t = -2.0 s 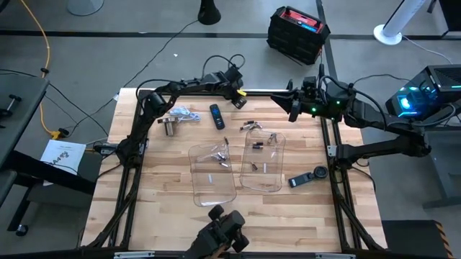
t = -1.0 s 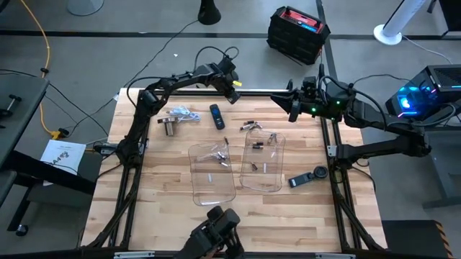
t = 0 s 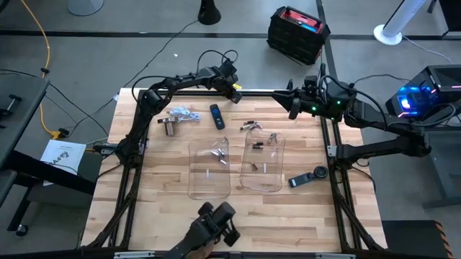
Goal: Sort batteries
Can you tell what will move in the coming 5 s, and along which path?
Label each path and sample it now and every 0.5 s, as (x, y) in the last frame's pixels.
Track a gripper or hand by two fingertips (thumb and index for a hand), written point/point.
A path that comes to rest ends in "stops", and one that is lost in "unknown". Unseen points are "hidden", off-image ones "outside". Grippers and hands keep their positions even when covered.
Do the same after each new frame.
operator's hand: (205, 250)/(215, 242) (204, 254)/(214, 246) (203, 254)/(212, 246) (203, 255)/(212, 249) (204, 257)/(212, 251) (206, 257)/(214, 252) (212, 256)/(221, 250) (210, 256)/(220, 253) (207, 255)/(219, 250) (205, 252)/(218, 246) (206, 257)/(219, 253)
robot's left gripper: (231, 95)/(231, 95) (229, 92)/(229, 92) (225, 94)/(225, 94) (219, 90)/(219, 90) (219, 98)/(219, 98) (220, 98)/(220, 98) (227, 95)/(227, 95) (239, 92)/(239, 92) (238, 89)/(241, 93) (239, 98)/(241, 101) (238, 99)/(239, 104)

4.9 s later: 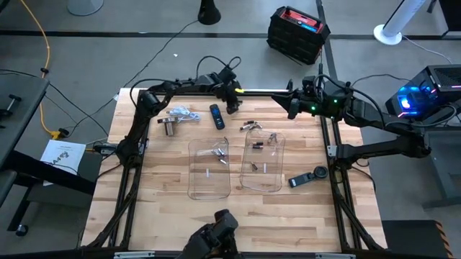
operator's hand: (206, 257)/(219, 253) (206, 257)/(219, 253) (206, 257)/(219, 253) (183, 247)/(196, 237) (183, 245)/(197, 234) (184, 249)/(195, 237) (182, 250)/(193, 239) (181, 250)/(193, 240) (184, 253)/(198, 245) (189, 257)/(203, 253) outside
robot's left gripper: (237, 99)/(239, 104) (238, 99)/(239, 104) (238, 100)/(239, 104) (228, 112)/(228, 112) (233, 100)/(233, 102) (236, 100)/(238, 105) (235, 104)/(235, 104) (229, 108)/(229, 108) (229, 109)/(230, 112) (230, 116)/(230, 123) (234, 126)/(233, 133)

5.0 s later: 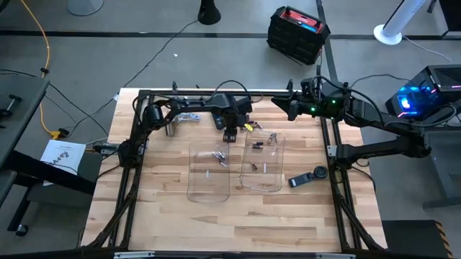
clear plastic tray: (209, 171) (209, 171) (209, 171) (208, 173) (207, 173) (207, 174) (207, 174) (207, 174) (206, 179) (205, 183) (205, 184)
black battery: (226, 140) (226, 140) (226, 140) (226, 140) (226, 140) (226, 140) (226, 140) (226, 140) (229, 147) (228, 162) (228, 165)
white battery: (207, 173) (207, 174) (207, 175) (206, 176) (205, 176) (205, 177) (205, 177) (205, 177) (205, 182) (205, 186) (205, 187)
thin silver and black battery: (223, 164) (222, 165) (221, 166) (221, 166) (220, 165) (220, 165) (220, 165) (220, 165) (220, 169) (212, 188) (203, 203)
silver and black battery: (216, 155) (215, 156) (214, 157) (213, 157) (212, 156) (212, 156) (213, 156) (213, 156) (215, 163) (208, 176) (199, 185)
silver and black battery: (222, 155) (222, 155) (222, 155) (220, 156) (218, 158) (219, 157) (219, 157) (219, 157) (220, 162) (218, 170) (218, 171)
robot's left gripper: (234, 126)/(233, 133) (231, 124)/(232, 131) (233, 126)/(234, 131) (232, 135)/(232, 135) (228, 125)/(228, 126) (227, 127)/(226, 132) (229, 126)/(226, 132) (228, 125)/(225, 131) (224, 135)/(224, 135) (225, 125)/(225, 125) (220, 118)/(222, 124)
robot's right gripper: (272, 100)/(274, 98) (272, 101)/(274, 100) (272, 102)/(274, 100) (272, 102)/(274, 100) (272, 103)/(274, 100) (272, 105)/(275, 103) (273, 107)/(275, 104) stops

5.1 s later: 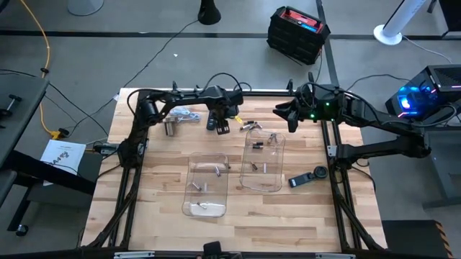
thin silver and black battery: (202, 206) (199, 210) (197, 212) stops
robot's left gripper: (220, 118)/(222, 125) (221, 120)/(222, 124) (225, 117)/(225, 117) (248, 136)/(248, 136) (232, 136)/(233, 140) (238, 141)/(239, 148) (241, 145)/(240, 153) (238, 150)/(238, 151) (234, 129)/(234, 130) (255, 150)/(255, 151) (242, 146)/(239, 155)

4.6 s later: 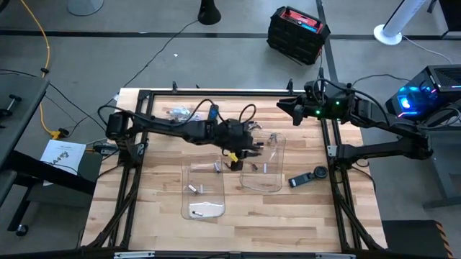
clear plastic tray: (202, 186) (199, 189) (196, 191) (194, 192) (194, 192) (195, 192) (197, 194) (192, 198) stops
white battery: (201, 189) (198, 191) (195, 193) (194, 195) (194, 195) (193, 195) (191, 196) (192, 199) stops
thin silver and black battery: (197, 214) (197, 215) (197, 216) (197, 217) (197, 217) (197, 216) (201, 210) (218, 199) stops
silver and black battery: (217, 168) (211, 169) (206, 170) (201, 172) (197, 174) (197, 174) (195, 173) (190, 177) (188, 180) (189, 179) (191, 176)
robot's left gripper: (258, 151)/(257, 154) (237, 148)/(233, 157) (230, 151)/(226, 158) (231, 157)/(227, 164) (234, 153)/(231, 160) (231, 161)/(228, 167) (231, 161)/(228, 167) (232, 162)/(229, 167) (232, 168)/(230, 173) (231, 167)/(229, 172) (228, 169)/(227, 170)
robot's right gripper: (277, 104)/(279, 102) (277, 104)/(279, 102) (271, 108)/(274, 105) stops

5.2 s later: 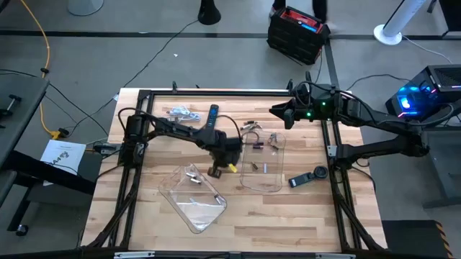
robot's left gripper: (226, 164)/(225, 164) (235, 141)/(235, 141) (259, 153)/(259, 155) (253, 121)/(253, 129) (246, 115)/(249, 121) (246, 112)/(248, 118) (263, 112)/(265, 119) (248, 106)/(251, 112) (233, 113)/(235, 118) (244, 119)/(245, 126) (246, 112)/(248, 118)
robot's right gripper: (270, 111)/(272, 108) (275, 108)/(277, 105) (275, 105)/(278, 103) (275, 102)/(277, 99) (277, 99)/(279, 97) (277, 99)/(280, 98) (277, 99)/(280, 98) (275, 101)/(278, 100) stops

